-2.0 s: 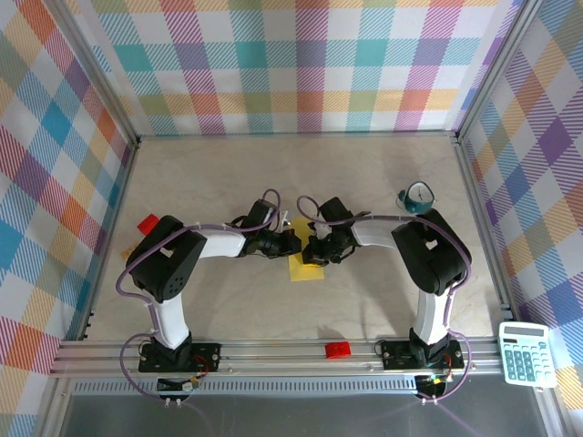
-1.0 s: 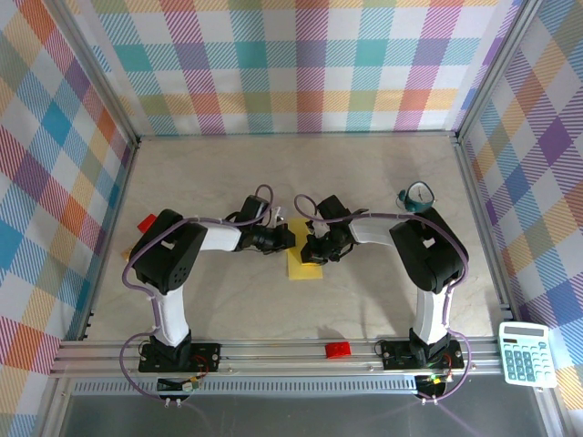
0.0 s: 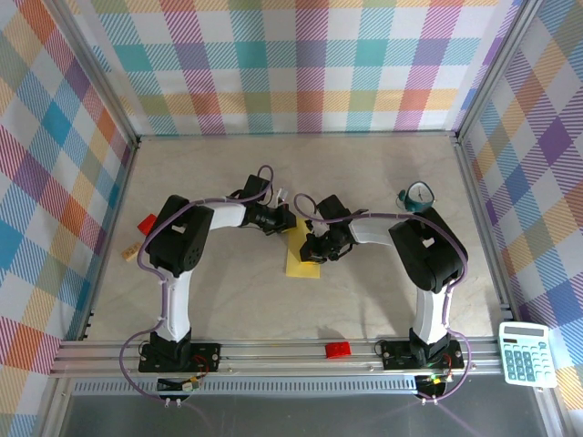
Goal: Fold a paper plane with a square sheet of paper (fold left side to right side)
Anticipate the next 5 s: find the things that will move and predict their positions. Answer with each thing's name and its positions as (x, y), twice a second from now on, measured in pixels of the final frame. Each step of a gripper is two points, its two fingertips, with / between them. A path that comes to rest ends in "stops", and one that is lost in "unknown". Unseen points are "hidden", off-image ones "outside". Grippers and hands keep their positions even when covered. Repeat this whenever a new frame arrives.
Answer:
robot's left gripper: (296, 225)/(296, 225) (283, 204)/(283, 204) (286, 223)/(286, 223) (292, 240)/(292, 239) (289, 242)/(289, 242) (290, 242)/(290, 242) (290, 242)/(290, 242) (290, 243)/(290, 243) (290, 243)/(290, 243) (290, 243)/(290, 243) (280, 227)/(291, 229)
robot's right gripper: (303, 263)/(304, 263) (303, 263)/(303, 263) (302, 262)/(303, 262) (303, 262)/(303, 262) (302, 261)/(303, 261) (317, 254)/(324, 256) (317, 269)/(324, 270) (313, 267)/(320, 269) (312, 253)/(318, 256) (315, 246)/(317, 247) (313, 243)/(313, 243)

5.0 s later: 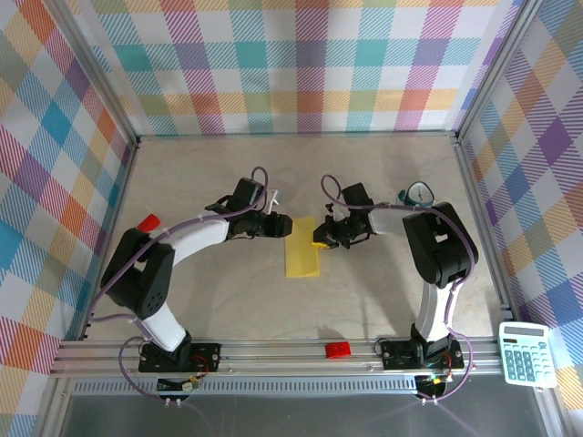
robot's left gripper: (280, 228)/(291, 229) (295, 255)/(308, 268) (303, 255)/(316, 270) (306, 255)/(313, 262) (308, 257)/(308, 257) (311, 255)/(311, 255) (305, 251)/(306, 252) (304, 256)/(304, 256) (299, 256)/(299, 256) (295, 257)/(296, 257) (290, 257)/(291, 257)
robot's right gripper: (313, 243)/(313, 243) (312, 235)/(312, 236) (312, 235)/(312, 235) (311, 234)/(311, 234) (311, 235)/(312, 236) (321, 216)/(328, 219) (327, 247)/(327, 247) (319, 266)/(319, 266) stops

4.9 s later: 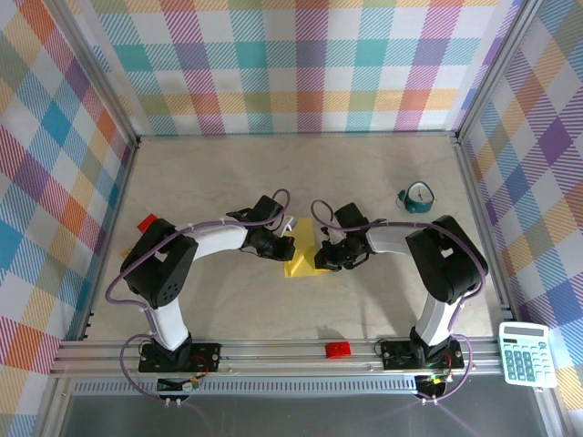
robot's right gripper: (316, 270)/(316, 270) (316, 270)/(316, 270) (316, 270)/(316, 270) (316, 270)/(316, 270) (316, 270)/(316, 270) (316, 270)/(316, 270) (316, 269)/(316, 269) (303, 261)/(303, 261) (295, 256)/(295, 256) stops

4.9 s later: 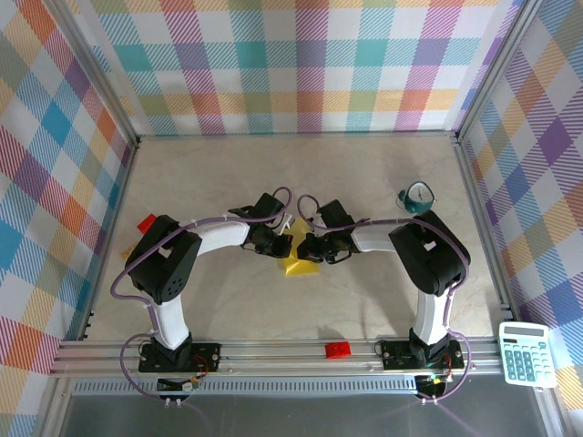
robot's left gripper: (286, 252)/(286, 252) (282, 245)/(286, 246) (286, 256)/(287, 256) (296, 267)/(296, 267) stops

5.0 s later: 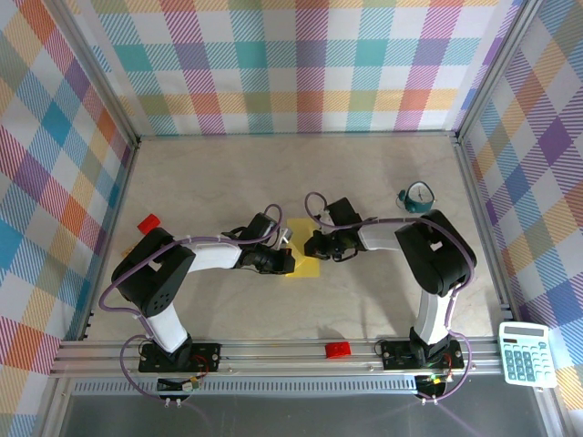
robot's right gripper: (307, 254)/(307, 254) (321, 243)/(322, 243) (310, 243)/(310, 243) (307, 253)/(307, 253) stops

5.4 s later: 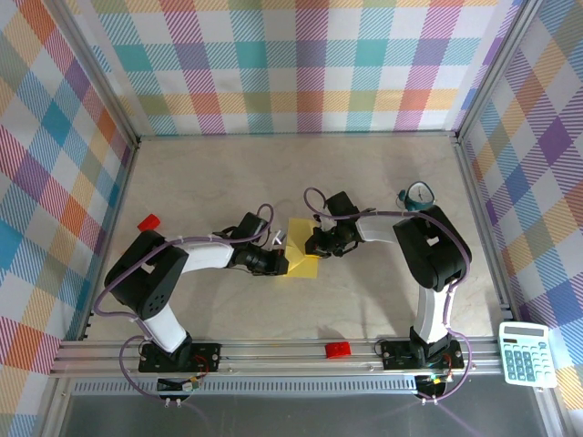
robot's left gripper: (287, 270)/(287, 270) (286, 271)/(286, 271) (287, 270)/(287, 270) (287, 271)/(287, 271) (287, 271)/(287, 271) (287, 269)/(289, 269) (280, 243)/(291, 242) (286, 249)/(293, 249) (288, 241)/(288, 241) (288, 239)/(288, 239) (282, 246)/(288, 245)
robot's right gripper: (308, 254)/(308, 255) (308, 251)/(308, 251) (293, 260)/(293, 260) (294, 265)/(294, 265) (295, 264)/(295, 264) (305, 253)/(305, 253) (317, 240)/(326, 243) (309, 236)/(322, 243) (308, 237)/(321, 244) (301, 232)/(311, 238) (299, 236)/(306, 241)

